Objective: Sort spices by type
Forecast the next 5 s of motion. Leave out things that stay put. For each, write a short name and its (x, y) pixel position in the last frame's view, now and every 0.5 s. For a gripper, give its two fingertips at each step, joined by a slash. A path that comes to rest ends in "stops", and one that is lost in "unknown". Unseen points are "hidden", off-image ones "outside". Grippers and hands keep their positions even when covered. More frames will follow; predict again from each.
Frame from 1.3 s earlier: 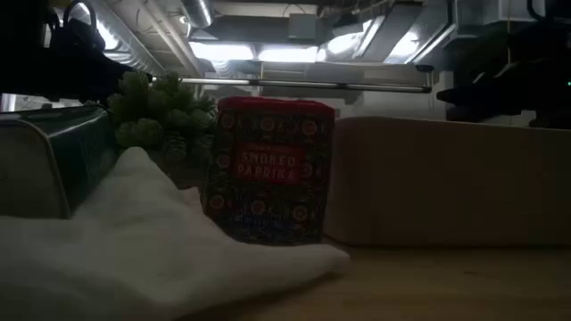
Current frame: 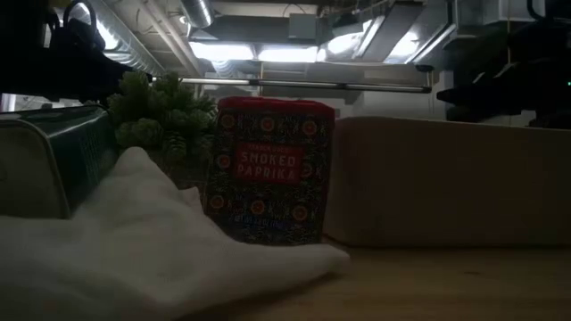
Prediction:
right gripper: (436, 95)/(447, 114) (438, 86)/(444, 105) (440, 76)/(440, 96) (442, 67)/(437, 86) (420, 59)/(424, 74) (387, 64)/(398, 75) (338, 97)/(352, 105) (319, 123)/(334, 130) (320, 127)/(336, 134) (321, 134)/(337, 141) (321, 151)/(337, 157)

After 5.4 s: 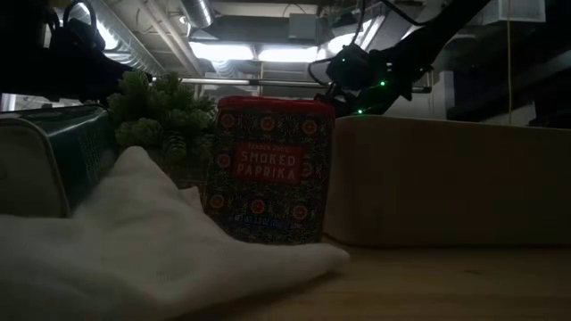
left gripper: (153, 78)/(143, 98) (153, 78)/(143, 98) (153, 78)/(143, 98) (153, 78)/(143, 98) (153, 78)/(143, 98) (154, 78)/(143, 98) (162, 79)/(151, 99) (162, 86)/(148, 104) (153, 96)/(136, 111) (150, 111)/(132, 123) (147, 125)/(128, 134)
right gripper: (319, 150)/(335, 156) (308, 116)/(323, 122) (285, 100)/(301, 107) (274, 123)/(290, 129) (280, 144)/(296, 150) (284, 152)/(300, 158) (284, 152)/(300, 158) (281, 132)/(297, 138) (277, 98)/(293, 106) (316, 70)/(328, 78) (356, 43)/(363, 51)

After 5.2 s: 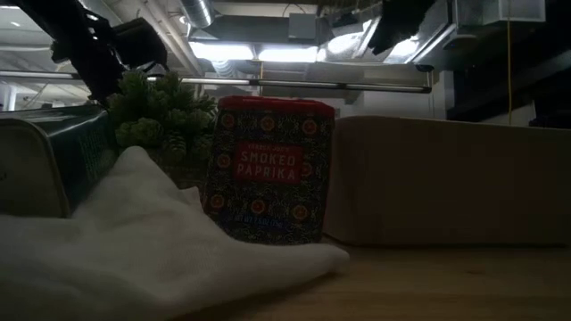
left gripper: (147, 125)/(128, 134) (162, 114)/(143, 123) (182, 110)/(162, 118) (200, 124)/(179, 129) (209, 137)/(188, 143) (210, 144)/(190, 149) (215, 135)/(198, 141) (237, 120)/(224, 127) (260, 98)/(251, 106) (278, 84)/(271, 90) (281, 93)/(273, 99)
right gripper: (368, 46)/(374, 54) (385, 78)/(394, 86) (399, 113)/(412, 120) (407, 129)/(423, 135) stops

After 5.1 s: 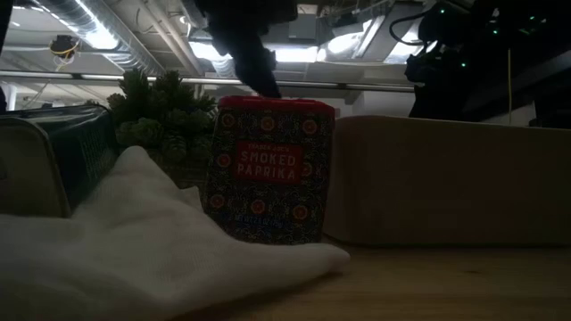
dark spice bottle: hidden hidden hidden hidden hidden (273, 111) (291, 91) (325, 85) hidden hidden hidden
left gripper: (281, 96)/(273, 102) (263, 111)/(249, 115) (256, 124)/(237, 127) (252, 136)/(228, 138) (250, 144)/(228, 145) (270, 116)/(249, 119) (301, 73)/(277, 80) (327, 62)/(302, 73) (334, 108)/(311, 118) (330, 140)/(309, 147) (335, 141)/(310, 148)

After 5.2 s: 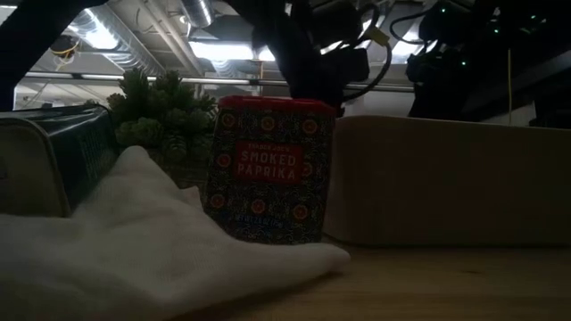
left gripper: (339, 140)/(312, 147) (359, 116)/(339, 128) (336, 83)/(327, 97) (297, 57)/(290, 76) (278, 50)/(273, 70) (273, 54)/(269, 74) stops
right gripper: (408, 131)/(425, 136) (413, 112)/(427, 120) (431, 116)/(448, 123) (444, 118)/(462, 125) (455, 126)/(476, 133) (466, 139)/(491, 145) (480, 150)/(508, 155) (497, 158)/(527, 162) (507, 169)/(538, 173) (509, 175)/(540, 180) (502, 179)/(534, 184)

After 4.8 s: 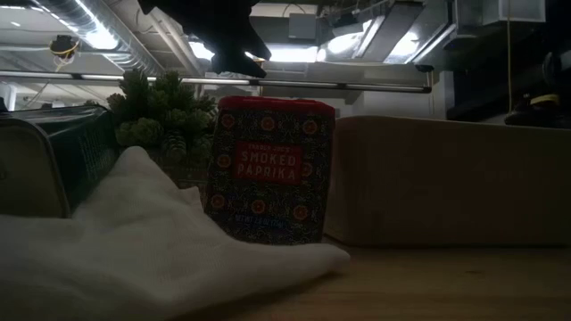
dark green spice tin: hidden hidden hidden hidden hidden (473, 49) (456, 55) (439, 61) (428, 71) (443, 97) (458, 123)
left gripper: (270, 56)/(266, 77) (270, 56)/(266, 77) (270, 56)/(266, 77) (292, 52)/(287, 73) (314, 48)/(308, 70) (335, 45)/(328, 66) (354, 53)/(346, 75) (372, 62)/(365, 84) (384, 68)/(377, 90) (372, 65)/(364, 83) (360, 62)/(351, 76)
right gripper: (509, 177)/(540, 181) (492, 183)/(526, 187) (492, 183)/(526, 187) (484, 131)/(517, 146) (476, 80)/(507, 105) (468, 29)/(498, 64) (451, 34)/(484, 65) (433, 39)/(471, 67) (421, 48)/(462, 71) (429, 76)/(472, 90) (437, 103)/(482, 109)

